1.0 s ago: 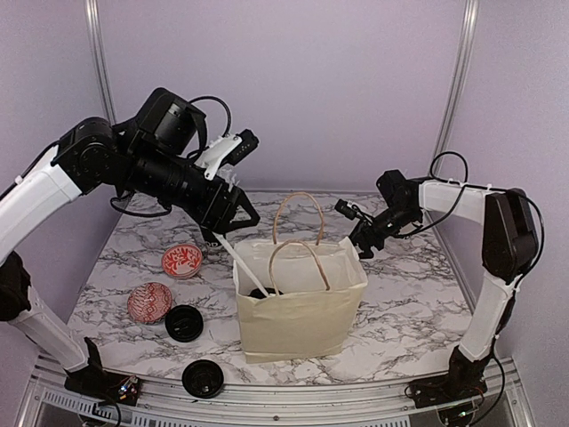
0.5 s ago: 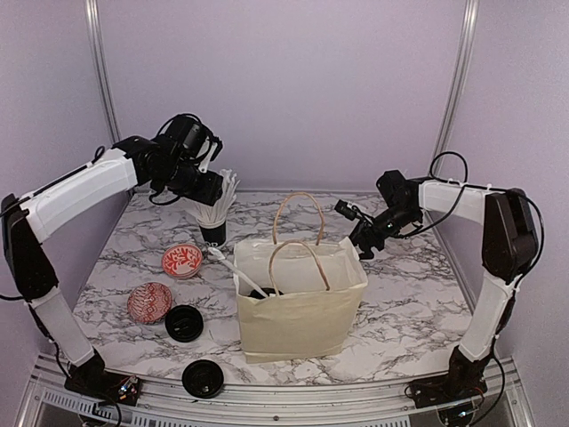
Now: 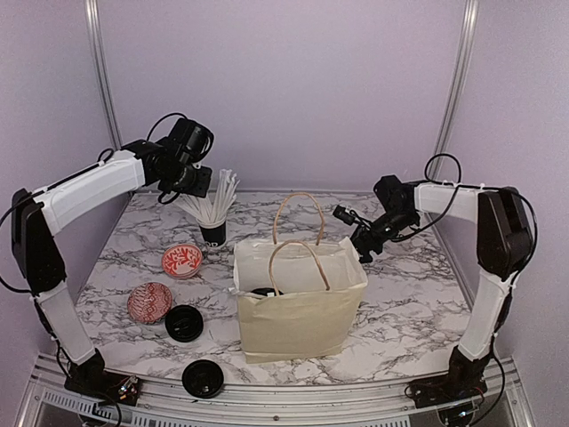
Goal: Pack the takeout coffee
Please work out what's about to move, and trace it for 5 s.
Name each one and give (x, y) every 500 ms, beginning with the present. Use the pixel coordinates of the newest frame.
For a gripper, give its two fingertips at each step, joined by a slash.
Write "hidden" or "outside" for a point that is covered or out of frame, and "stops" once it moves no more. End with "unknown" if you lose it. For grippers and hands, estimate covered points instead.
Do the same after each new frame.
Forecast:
white paper-wrapped straw: (194, 213) (194, 213) (194, 213) (194, 213) (190, 210) (174, 180) (174, 152) (234, 198) (294, 244) hidden hidden
robot's left gripper: (185, 181)/(203, 185) (144, 187)/(161, 185) (158, 202)/(169, 198) (167, 201)/(173, 199) (171, 199)/(172, 199) (147, 164)/(147, 164) (127, 96)/(127, 96) (223, 122)/(223, 122) (314, 199)/(314, 199) (258, 186)/(285, 194) (209, 250)/(216, 267)
robot's right gripper: (342, 263)/(346, 251) (342, 267)/(346, 255) (342, 268)/(345, 256) (342, 269)/(345, 257) (342, 269)/(345, 257) (340, 268)/(344, 257) (334, 273)/(337, 261) stops

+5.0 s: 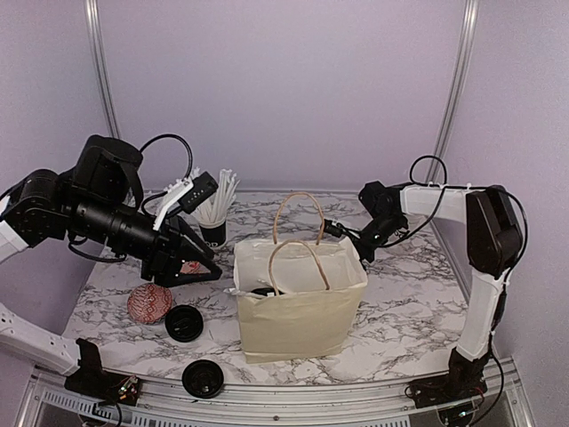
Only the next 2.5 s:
white paper-wrapped straw: (261, 298) (268, 299) (276, 302) (253, 282) (270, 240) hidden
robot's left gripper: (212, 256)/(219, 274) (231, 278)/(236, 302) (249, 285)/(250, 305) (253, 263)/(253, 263) (256, 211)/(256, 211) (295, 203)/(310, 218)

